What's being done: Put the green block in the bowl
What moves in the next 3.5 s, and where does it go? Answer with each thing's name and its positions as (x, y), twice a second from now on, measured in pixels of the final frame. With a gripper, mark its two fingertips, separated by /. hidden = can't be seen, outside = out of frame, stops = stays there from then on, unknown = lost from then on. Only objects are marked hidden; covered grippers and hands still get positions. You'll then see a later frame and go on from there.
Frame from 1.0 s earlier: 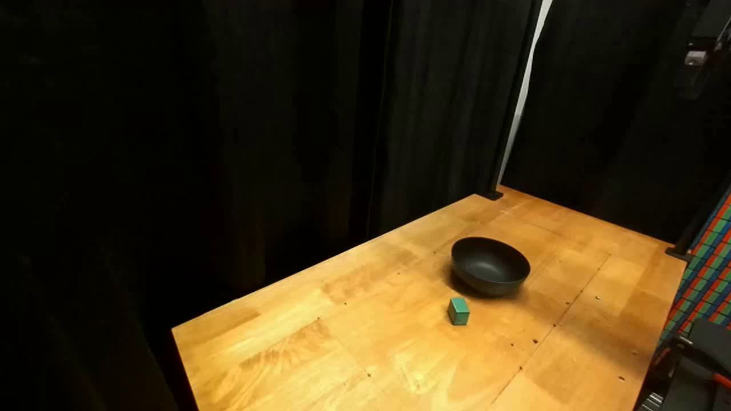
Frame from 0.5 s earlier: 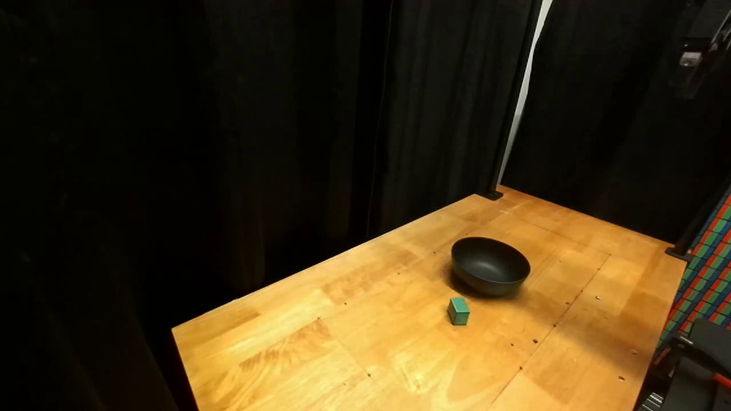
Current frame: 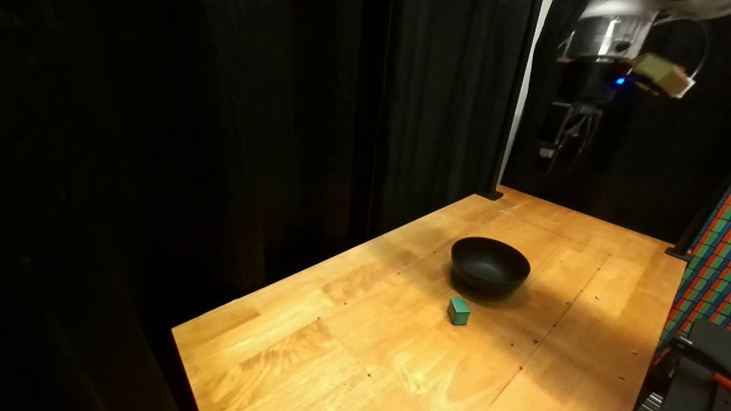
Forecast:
green block: (458, 311) (458, 311) (458, 311) (458, 311) (458, 311) (458, 312) (461, 304) (468, 264)
gripper: (566, 167)/(545, 171) (517, 232)/(496, 244) (494, 268)/(474, 284) (482, 299)/(462, 319) (472, 306)/(450, 325) (463, 312)/(447, 324) (466, 312)/(458, 318) (472, 250)/(462, 254)

